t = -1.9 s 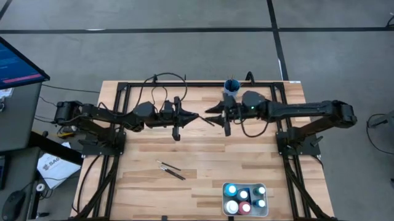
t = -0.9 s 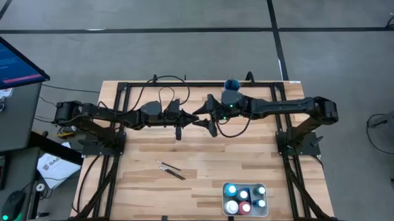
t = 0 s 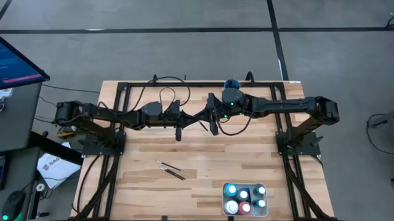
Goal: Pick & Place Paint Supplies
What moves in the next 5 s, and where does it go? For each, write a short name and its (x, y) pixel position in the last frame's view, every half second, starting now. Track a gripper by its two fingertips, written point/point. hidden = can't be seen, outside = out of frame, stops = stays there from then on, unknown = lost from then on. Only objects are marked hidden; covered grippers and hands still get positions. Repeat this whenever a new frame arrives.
dark-handled paintbrush: (201, 123) (209, 109) (235, 77) (237, 76) (234, 80) (232, 82) stops
robot's left gripper: (199, 118)/(199, 118) (198, 115)/(199, 119) (198, 114)/(199, 120) (197, 111)/(199, 118) (197, 110)/(199, 119) (193, 126)/(194, 134) (174, 151)/(173, 160) (162, 156)/(161, 165) (159, 157)/(158, 165) (157, 158)/(156, 164) (157, 160)/(157, 160)
robot's right gripper: (194, 118)/(194, 118) (202, 102)/(202, 102) (234, 67)/(234, 67) (239, 67)/(239, 67) (233, 73)/(234, 72) (230, 76)/(236, 72) (223, 93)/(227, 87) (218, 105)/(221, 100) (218, 110)/(220, 106) stops

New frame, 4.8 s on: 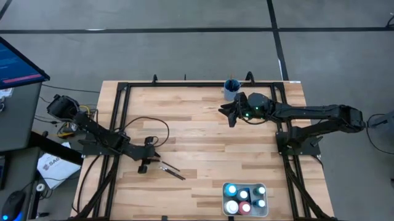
thin black paintbrush: (168, 165) (176, 155) (187, 145) (192, 140) (192, 140) (193, 140) (198, 136) (201, 127) (198, 119) stops
robot's left gripper: (157, 158)/(157, 162) (162, 158)/(162, 158) (176, 146)/(176, 146) (181, 141)/(181, 141) (181, 141)/(181, 141) (182, 141)/(182, 141) (182, 141)/(182, 141) (182, 130)/(182, 136) (176, 110)/(176, 118) (186, 109)/(186, 117) (185, 110)/(184, 119)
robot's right gripper: (218, 110)/(220, 107) (217, 111)/(219, 107) (200, 127)/(201, 119) (187, 145)/(186, 136) (187, 145)/(186, 137) (187, 143)/(186, 139) (187, 141)/(187, 141) (193, 132)/(193, 131) (192, 113)/(192, 112) (188, 119)/(188, 118) (188, 116)/(188, 116)

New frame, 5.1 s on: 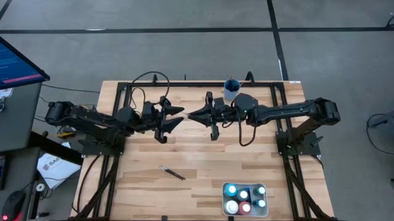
thin black paintbrush: (196, 118) (197, 116) (197, 117) (198, 116) (205, 106) (214, 93) (226, 80) (229, 84) stops
robot's left gripper: (185, 110)/(184, 118) (186, 110)/(185, 118) (190, 110)/(189, 117) (190, 113)/(190, 114) (190, 109)/(190, 109) (200, 91)/(200, 91) (220, 76)/(220, 76) (225, 83)/(225, 83) (223, 82)/(223, 83) (224, 83)/(225, 86) (216, 87)/(218, 95)
robot's right gripper: (188, 117)/(188, 116) (189, 116)/(189, 115) (189, 116)/(189, 115) (189, 116)/(189, 115) (197, 121)/(196, 112) (233, 118)/(235, 110) (244, 115)/(246, 109) stops

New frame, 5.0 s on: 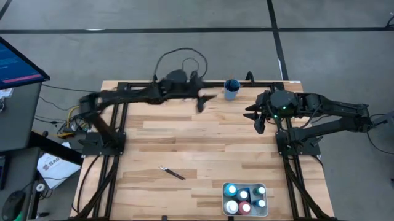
long black paintbrush: (173, 173) (173, 173) (173, 173) (173, 173) (173, 172) (173, 169) (181, 160) (192, 141) (205, 109) (216, 88) (220, 84)
fine-tipped black paintbrush: (171, 174) (171, 174) (171, 174) (171, 174) (171, 174) (177, 154) (173, 135) (163, 127) (156, 122) (151, 118) (149, 115)
robot's left gripper: (216, 87)/(218, 95) (171, 144)/(168, 153) (164, 159)/(161, 167) (162, 163)/(159, 171) (162, 165)/(160, 169) (161, 167)/(161, 167) (170, 163)/(170, 163) (178, 142)/(178, 142) (188, 107)/(188, 107) (206, 93)/(206, 93) (212, 95)/(212, 95)
robot's right gripper: (244, 115)/(245, 110) (236, 115)/(238, 111) (228, 118)/(230, 114) (227, 118)/(229, 113) (227, 118)/(229, 113) (227, 118)/(229, 113) (223, 118)/(225, 114) (219, 111)/(221, 106) (238, 100)/(239, 96) (240, 100)/(242, 96) (243, 99)/(244, 95)

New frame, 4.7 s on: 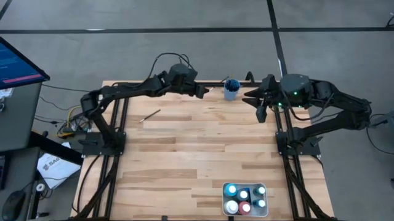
long black paintbrush: (219, 84) (222, 84) (224, 85) (225, 85) (227, 85) (227, 85) (228, 84) stops
robot's left gripper: (209, 92)/(209, 92) (214, 91)/(214, 91) (215, 88)/(215, 88) (222, 95)/(222, 95) (221, 92)/(221, 92) (221, 92)/(221, 92) (221, 91)/(221, 89) (216, 91)/(215, 91) (164, 95)/(166, 97) (143, 102)/(149, 107) (137, 115)/(143, 119)

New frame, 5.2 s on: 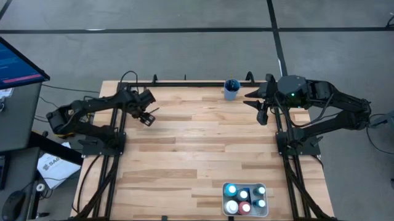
fine-tipped black paintbrush: (148, 114) (148, 114) (149, 114) (158, 109) (172, 103) (191, 98) (210, 94) (226, 90) (229, 88) (232, 86) (233, 85)
robot's left gripper: (138, 114)/(144, 118) (137, 113)/(144, 116) (138, 119)/(143, 123) (144, 123)/(144, 123) (167, 114)/(167, 114) (200, 98)/(200, 98) (219, 94)/(219, 94) (225, 99)/(225, 99) (230, 93)/(230, 93) (237, 90)/(237, 90) (232, 92)/(232, 92)
robot's right gripper: (243, 102)/(245, 97) (243, 102)/(245, 97) (243, 102)/(245, 97) (243, 102)/(245, 97) (236, 102)/(237, 97) (242, 96)/(244, 91) (243, 95)/(245, 90) (243, 91)/(245, 86) (244, 86)/(246, 81) (245, 85)/(247, 80) (245, 83)/(248, 78)

